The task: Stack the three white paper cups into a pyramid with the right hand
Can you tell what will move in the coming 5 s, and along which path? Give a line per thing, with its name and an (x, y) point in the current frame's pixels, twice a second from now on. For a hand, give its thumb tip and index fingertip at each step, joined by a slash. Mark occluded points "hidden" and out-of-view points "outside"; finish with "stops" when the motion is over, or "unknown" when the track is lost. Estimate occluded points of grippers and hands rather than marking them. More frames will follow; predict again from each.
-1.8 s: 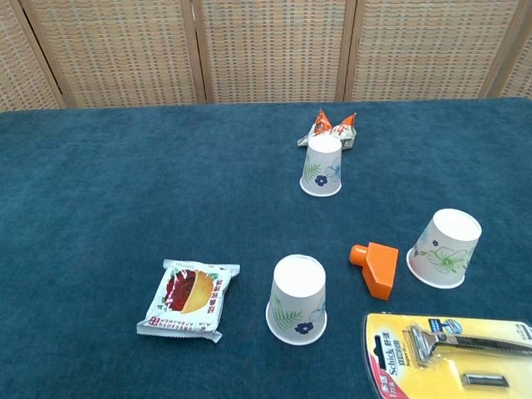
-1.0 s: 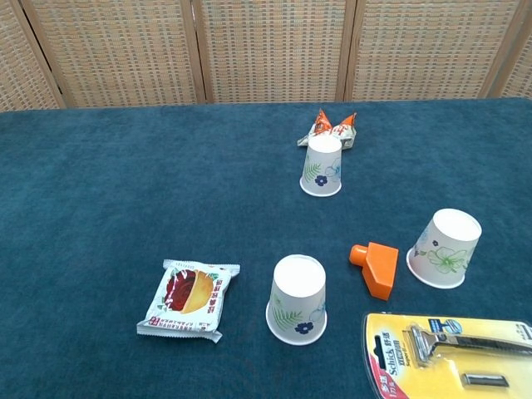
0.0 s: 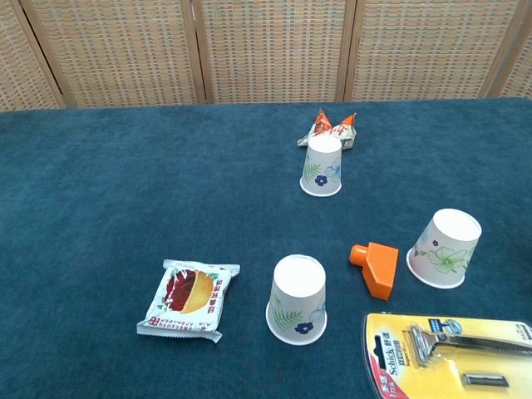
right robot hand: outside (529, 227)/(465, 135) (435, 245)/(375, 151) (373, 268)/(315, 171) (321, 300)/(271, 206) (294, 309)/(252, 220) (281, 323)/(245, 238) (288, 323)/(255, 244) (296, 316)/(268, 249) (299, 313)/(277, 256) (299, 311)/(281, 257)

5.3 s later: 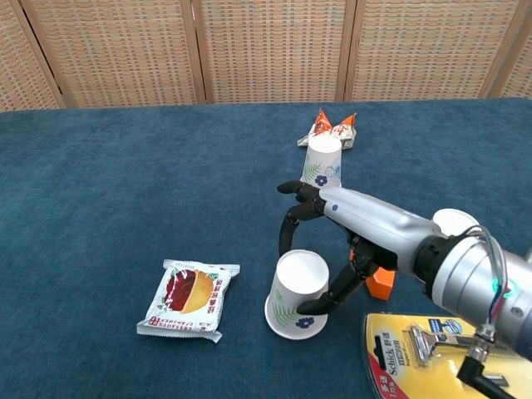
white paper cup with fern and blue flower print: (298, 295) (309, 224) (326, 160) (338, 139) (373, 134) (383, 147) (377, 154) (369, 158) (365, 167) stops
right robot hand: (298, 309)/(283, 255) (310, 238)/(295, 183) (325, 172)/(312, 121) (336, 147)/(325, 104) (369, 139)/(361, 102) (378, 150)/(375, 115) (371, 154)/(372, 122) (364, 158)/(365, 122) (364, 163)/(365, 96) (401, 145)/(395, 69) (483, 164)/(455, 91)

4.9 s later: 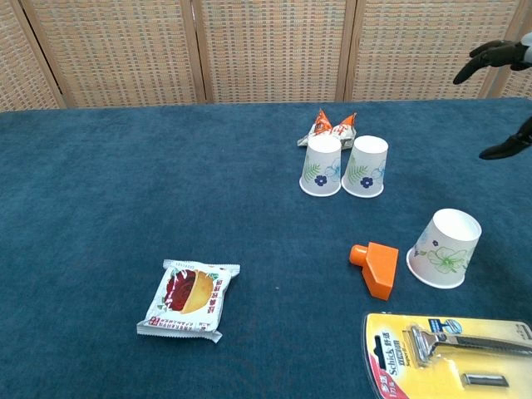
white paper cup with green flower print: (444, 249) (444, 249) (444, 249) (444, 249) (444, 249) (447, 248) (439, 231) (398, 165) (359, 131) (342, 121) (350, 117)
right robot hand: (481, 155)/(455, 82) (491, 223)/(454, 150) (476, 248)/(438, 176) (473, 257)/(439, 195) (461, 262)/(434, 207) (456, 259)/(438, 214) (447, 240)/(431, 197) (405, 174)/(389, 131) (363, 138)/(348, 100) (343, 128)/(330, 93) (352, 123)/(337, 87)

